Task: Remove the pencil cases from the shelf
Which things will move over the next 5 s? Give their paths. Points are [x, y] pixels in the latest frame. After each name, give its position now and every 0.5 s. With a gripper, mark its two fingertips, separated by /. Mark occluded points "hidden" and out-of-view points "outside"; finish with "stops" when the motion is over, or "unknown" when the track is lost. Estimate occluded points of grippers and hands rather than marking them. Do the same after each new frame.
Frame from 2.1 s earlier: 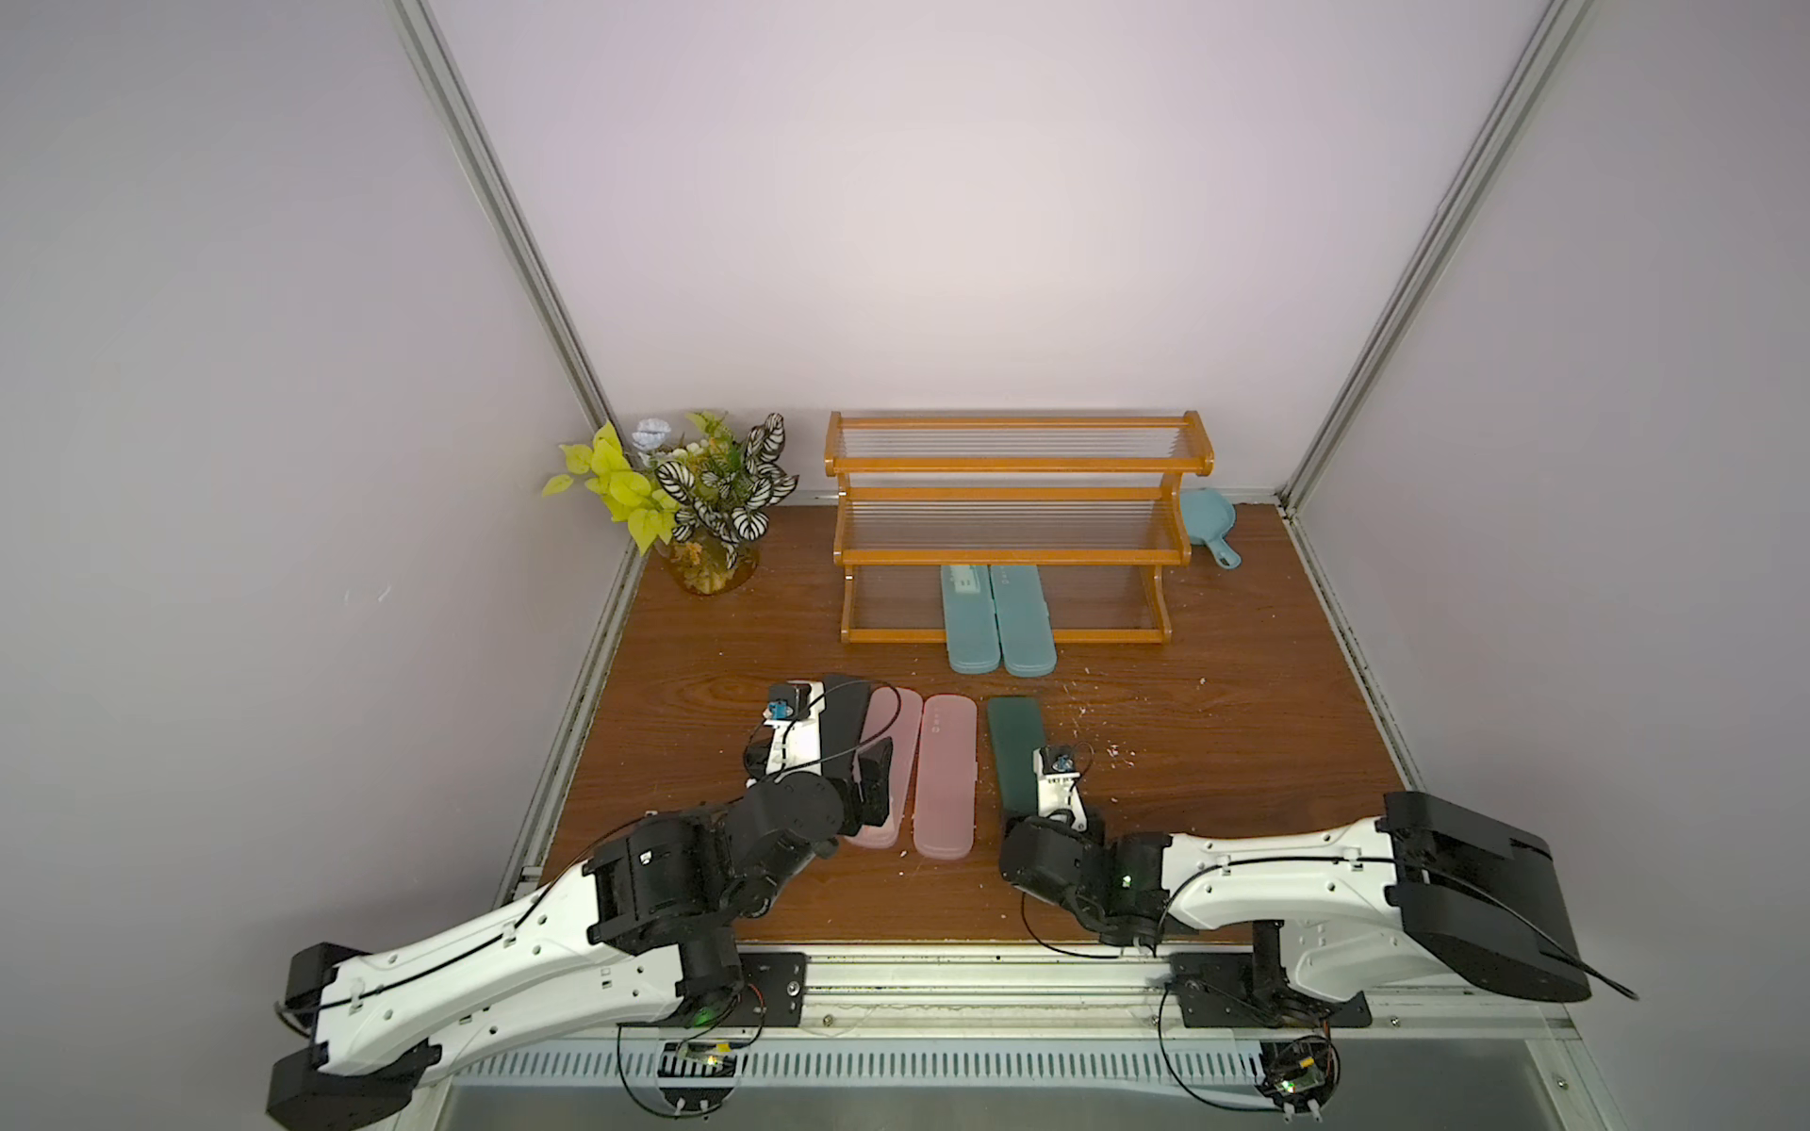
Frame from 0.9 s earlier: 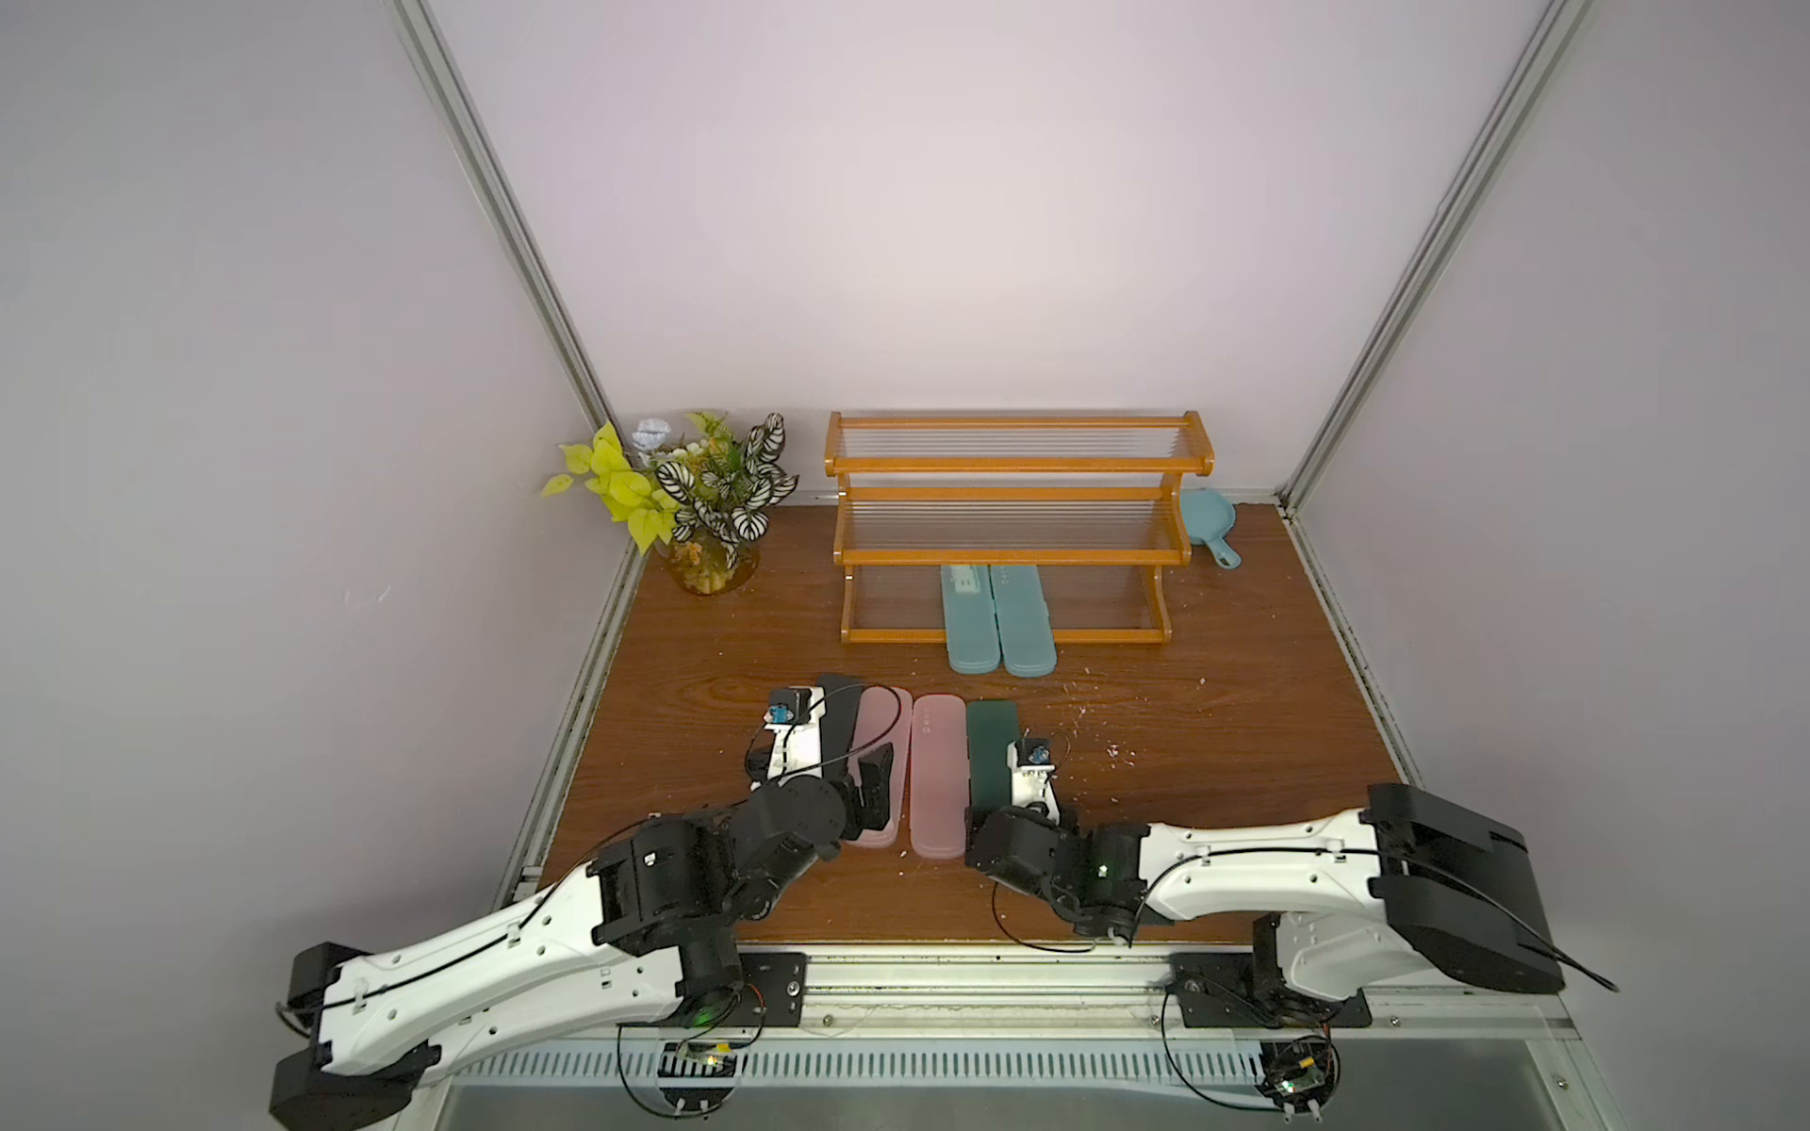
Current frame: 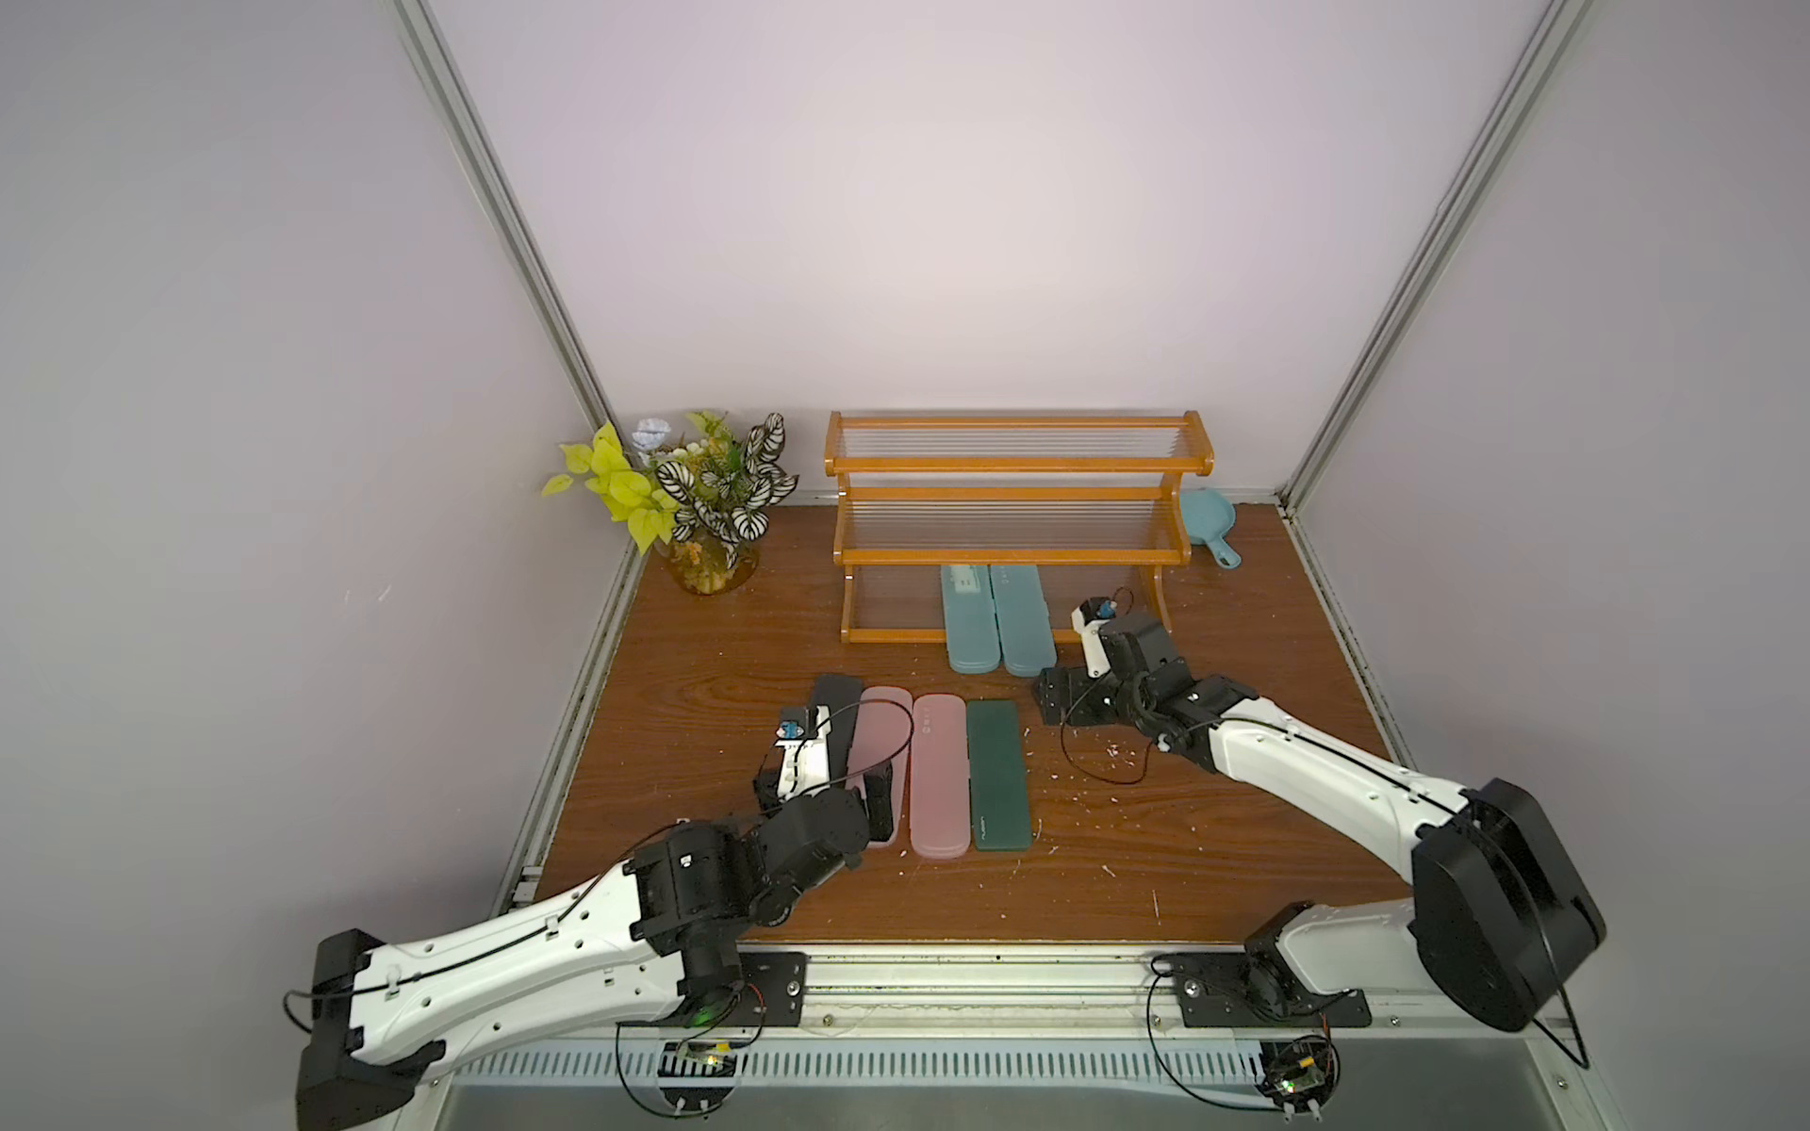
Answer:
plain light blue pencil case: [1024, 619] [1024, 619] [1024, 619] [1024, 619] [1024, 619] [1023, 618] [1022, 616] [1021, 614] [1050, 644] [1055, 696] [1055, 739]
robot's left gripper: [815, 769]/[888, 767] [814, 748]/[883, 738] [826, 725]/[894, 720] stops
robot's right gripper: [1033, 688]/[1092, 683] [1011, 654]/[1068, 646] [1008, 647]/[1063, 640] [1006, 655]/[1062, 647] [1005, 659]/[1061, 651] [1005, 649]/[1061, 641] [1005, 646]/[1053, 638] [1010, 647]/[1057, 640] [1043, 692]/[1093, 685] [1045, 753]/[1097, 745] [1040, 793]/[1094, 786]

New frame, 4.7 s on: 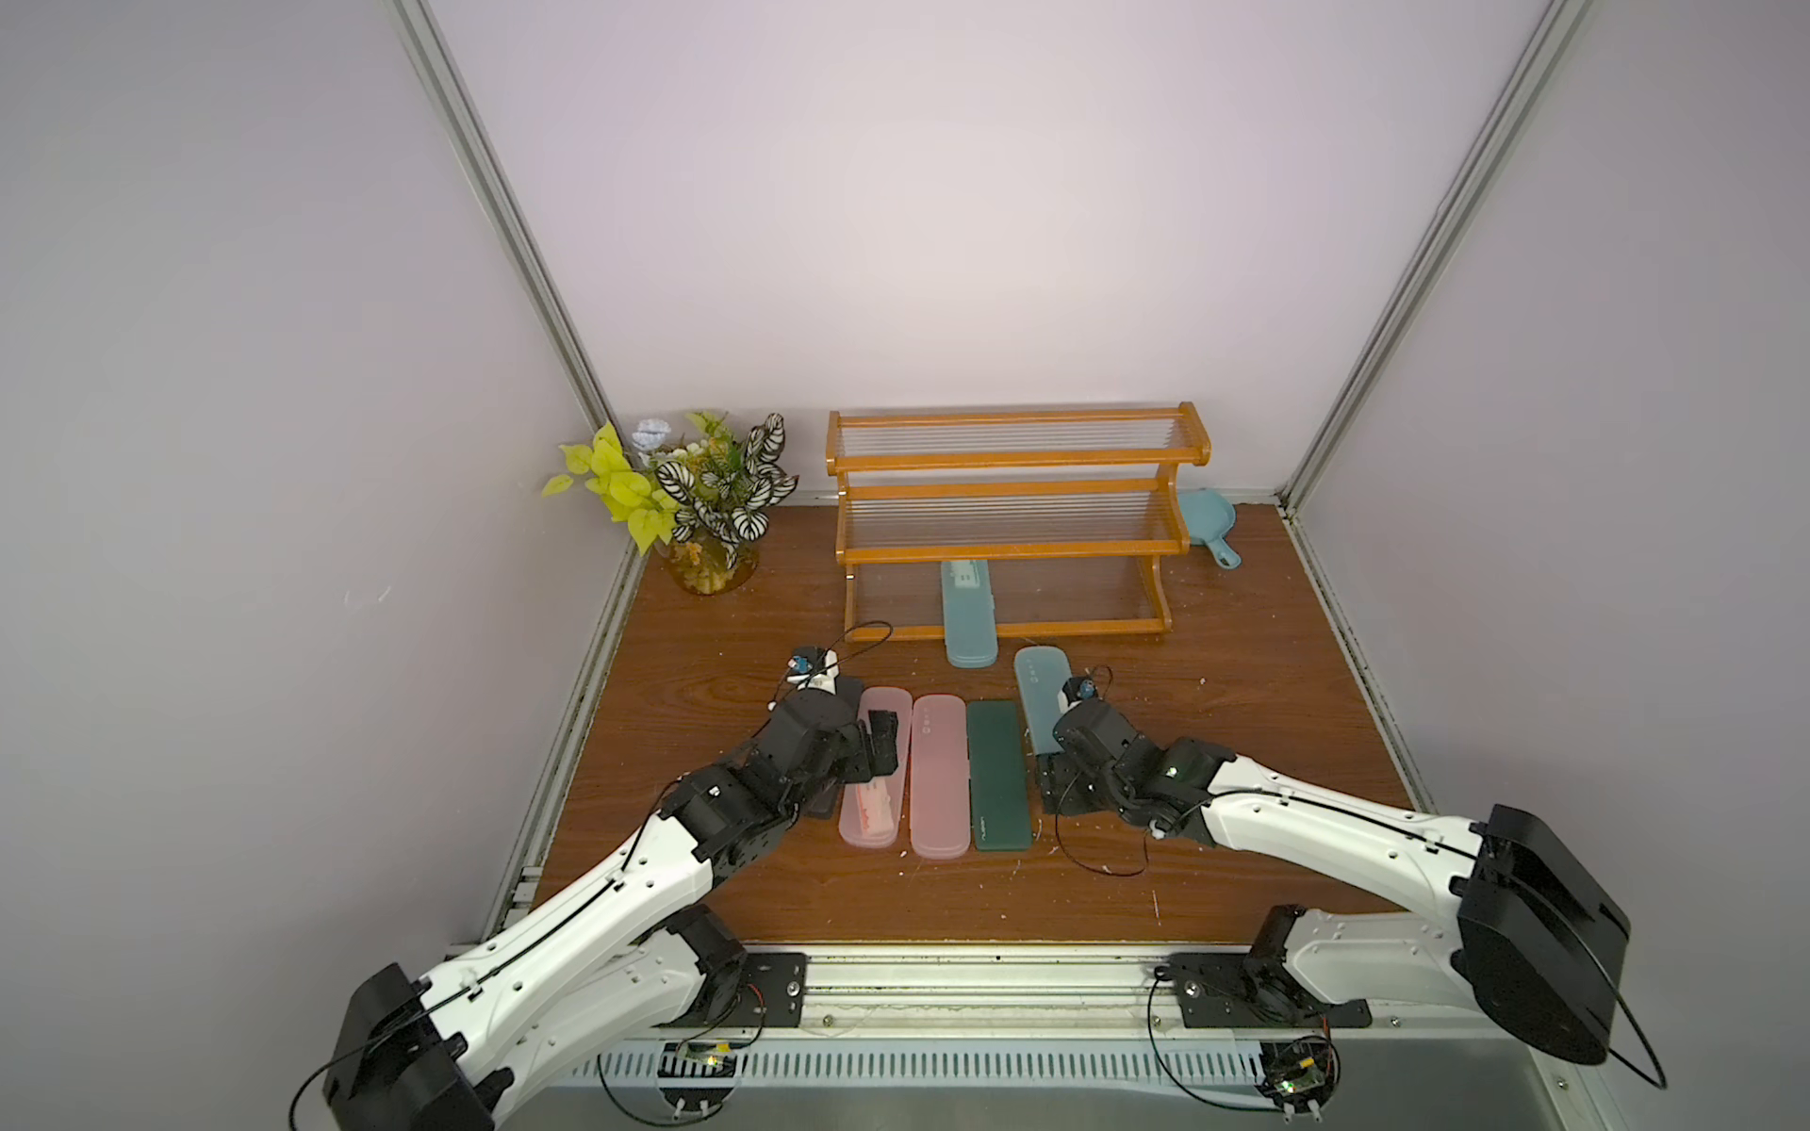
plain light blue pencil case: [1052, 718] [1057, 754] [1058, 764] stops
robot's left gripper: [827, 725]/[893, 717] [826, 724]/[892, 715] [826, 726]/[891, 716] [825, 726]/[891, 715] [824, 726]/[890, 714] [803, 734]/[872, 727] [791, 730]/[861, 726] stops
robot's right gripper: [1040, 774]/[1093, 766] [1043, 808]/[1097, 801] [1039, 820]/[1092, 815] [1035, 821]/[1093, 816] [1040, 813]/[1102, 809] [1024, 731]/[1088, 733] [973, 683]/[1037, 680] [938, 655]/[998, 650] stops

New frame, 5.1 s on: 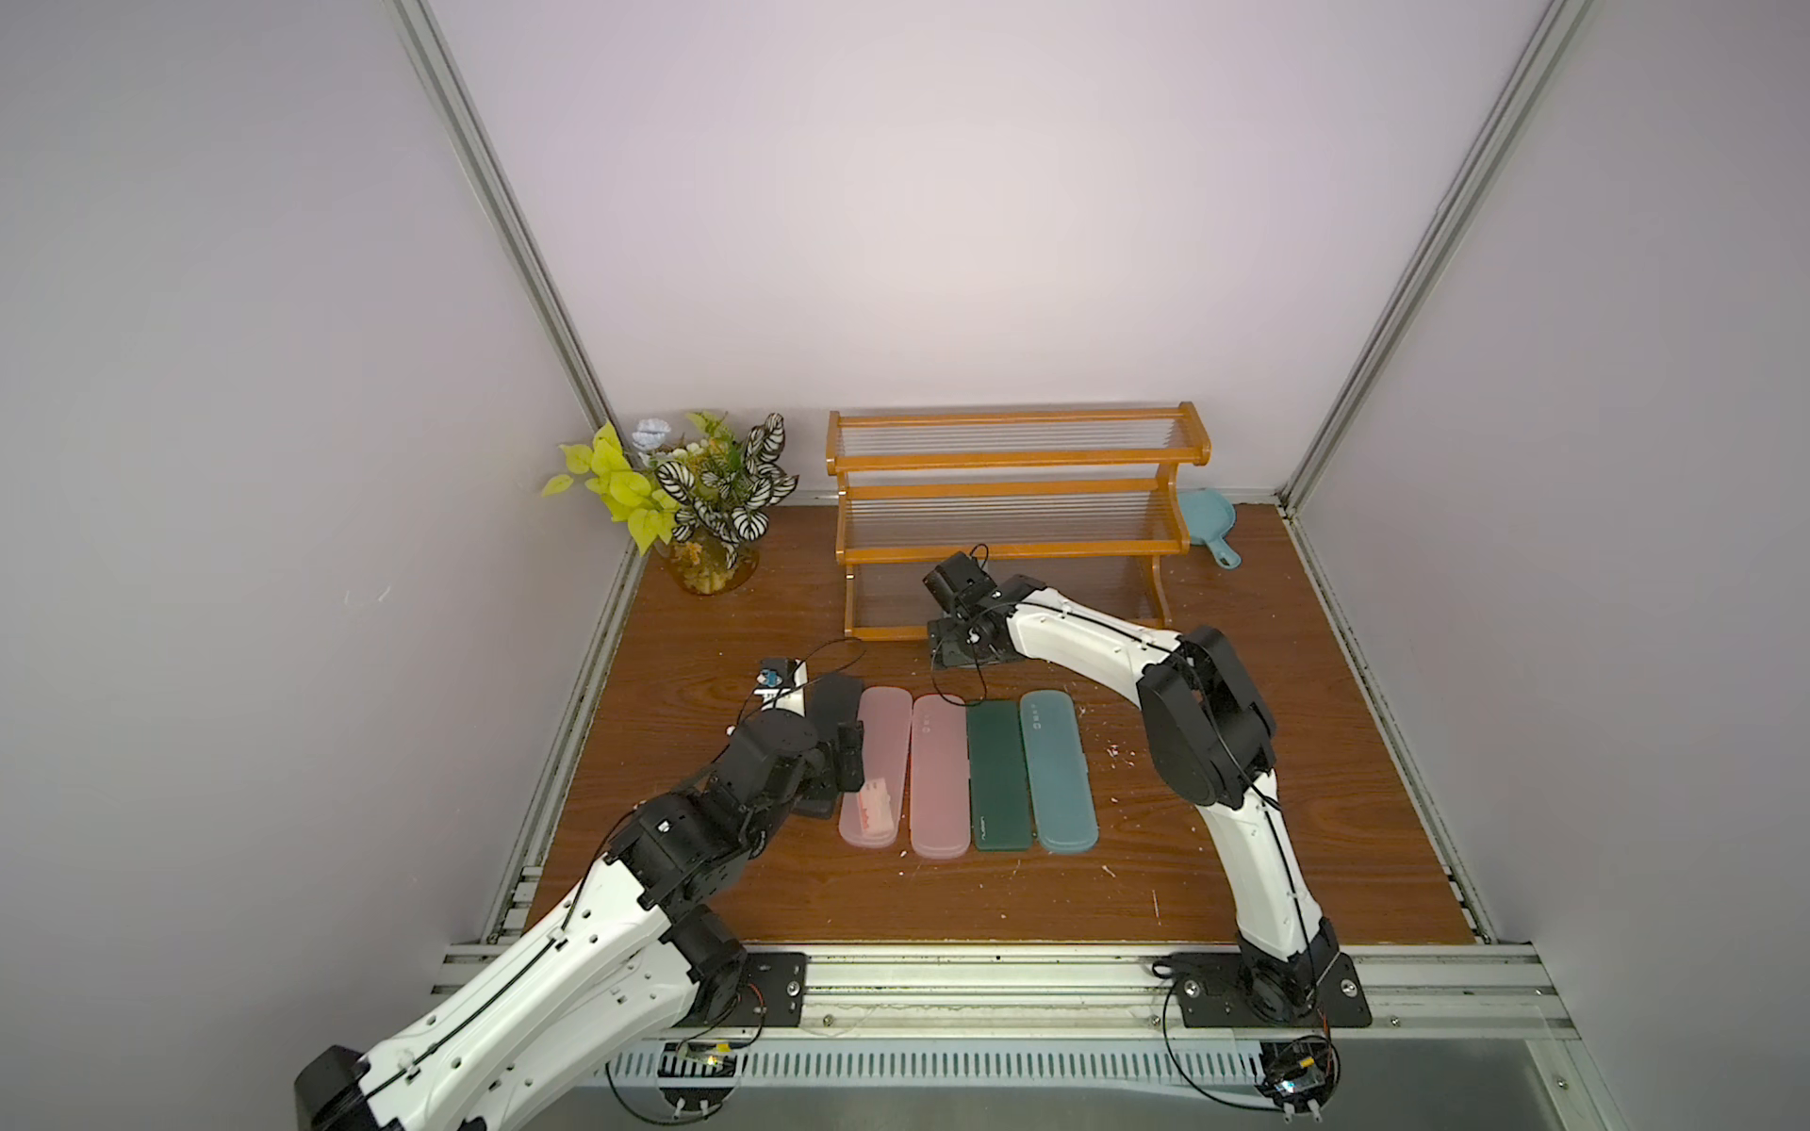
light blue pencil case with label: [967, 611] [967, 611] [986, 622] [1017, 638] [1071, 681] [1112, 724] [1120, 753] [1128, 763] stops
robot's left gripper: [788, 729]/[859, 726] [788, 729]/[859, 726] [788, 728]/[859, 726] [789, 729]/[860, 726] [792, 727]/[862, 722] [794, 730]/[863, 721] [795, 729]/[864, 720] [796, 728]/[865, 719] [798, 731]/[866, 721] [792, 734]/[860, 721] [766, 709]/[827, 687]
robot's right gripper: [947, 647]/[1000, 642] [951, 648]/[999, 643] [963, 658]/[1011, 653] [1001, 684]/[1051, 678] [1056, 735]/[1109, 729] [1097, 782]/[1151, 777] [1102, 806]/[1156, 805] [1106, 814]/[1160, 818] [1105, 819]/[1162, 823] [1104, 818]/[1167, 825] [1096, 764]/[1162, 777]

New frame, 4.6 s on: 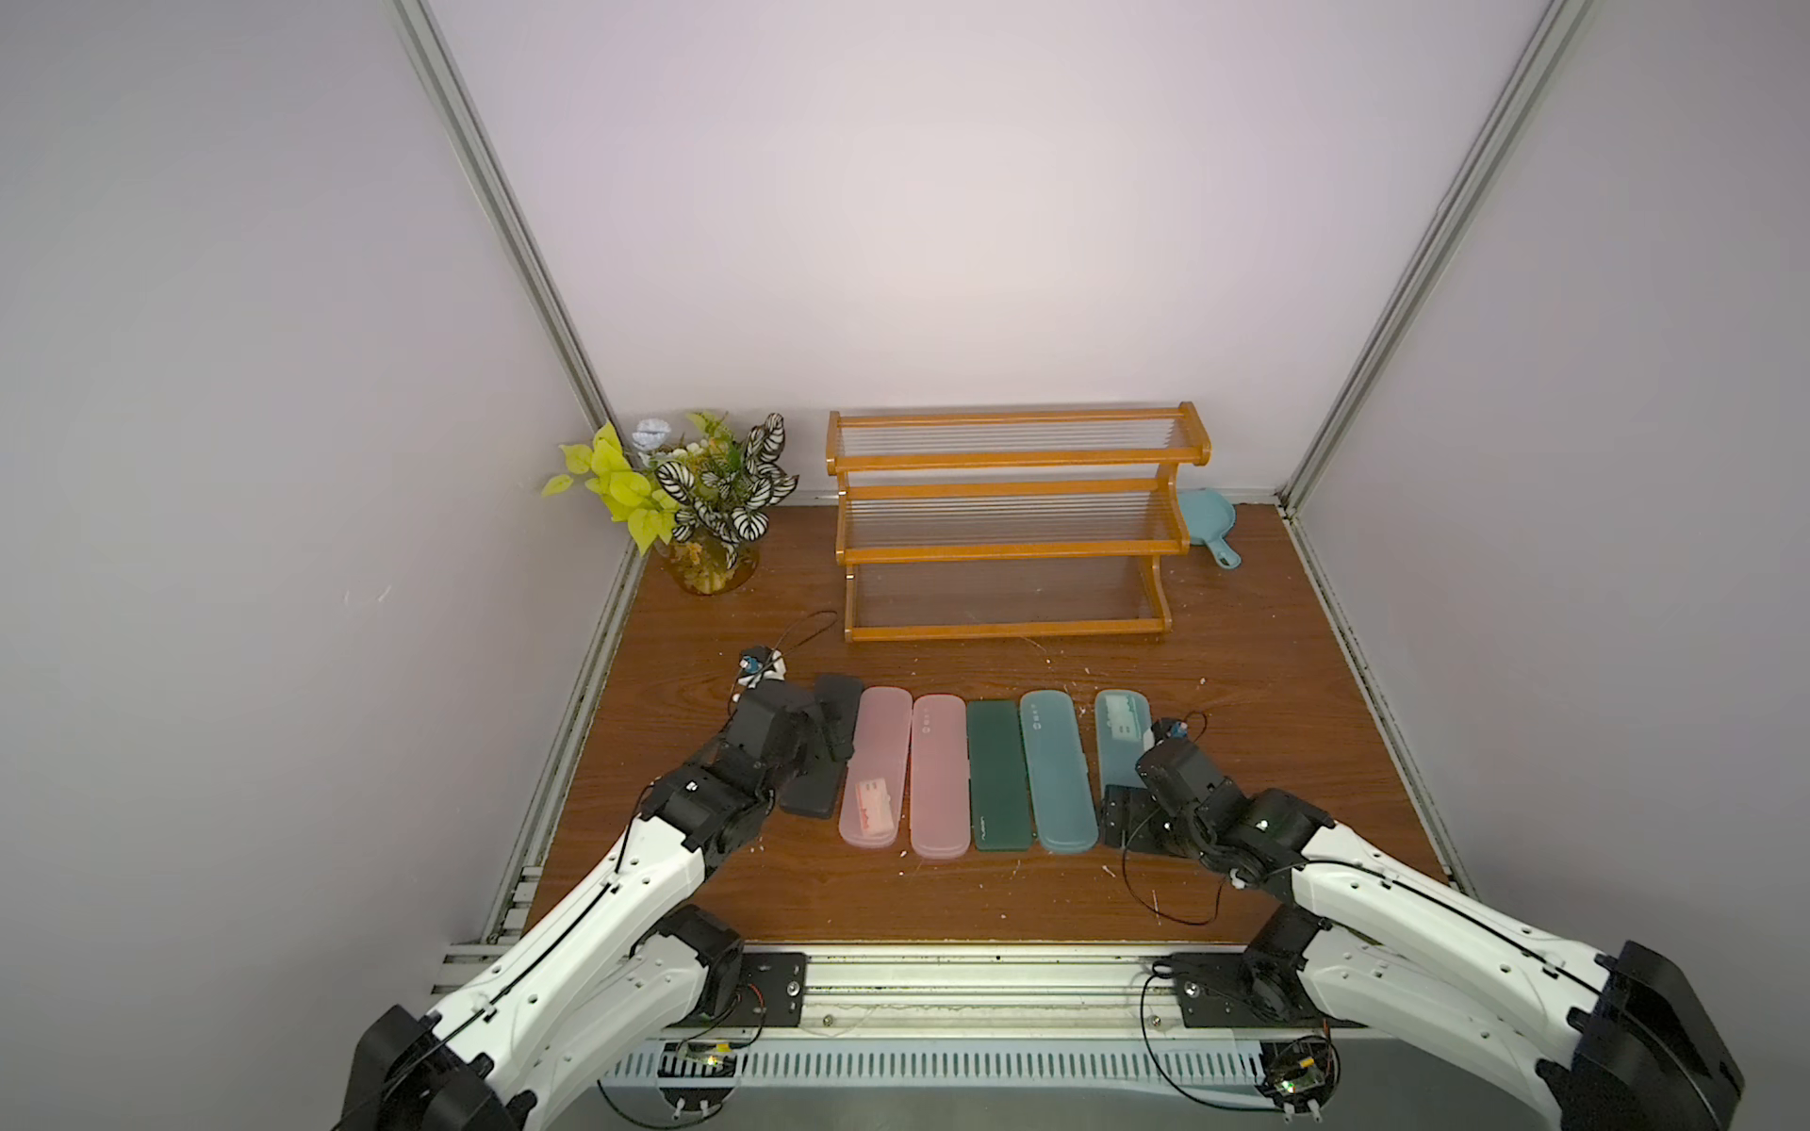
robot's left gripper: [774, 729]/[840, 710] [772, 707]/[830, 685] [796, 710]/[851, 691] [805, 729]/[858, 711] [807, 740]/[859, 723] [818, 762]/[870, 744] [818, 762]/[870, 743] [812, 749]/[865, 730] [754, 682]/[815, 661] [717, 643]/[787, 636] [710, 659]/[776, 654]
robot's right gripper: [1101, 808]/[1165, 817] [1099, 757]/[1164, 772] [1113, 730]/[1170, 755] [1125, 722]/[1178, 753] [1118, 726]/[1171, 755] [1107, 727]/[1158, 756] [1096, 723]/[1143, 751] [1099, 714]/[1147, 740] [1132, 669]/[1188, 681] [1166, 663]/[1232, 665] [1167, 662]/[1234, 666]

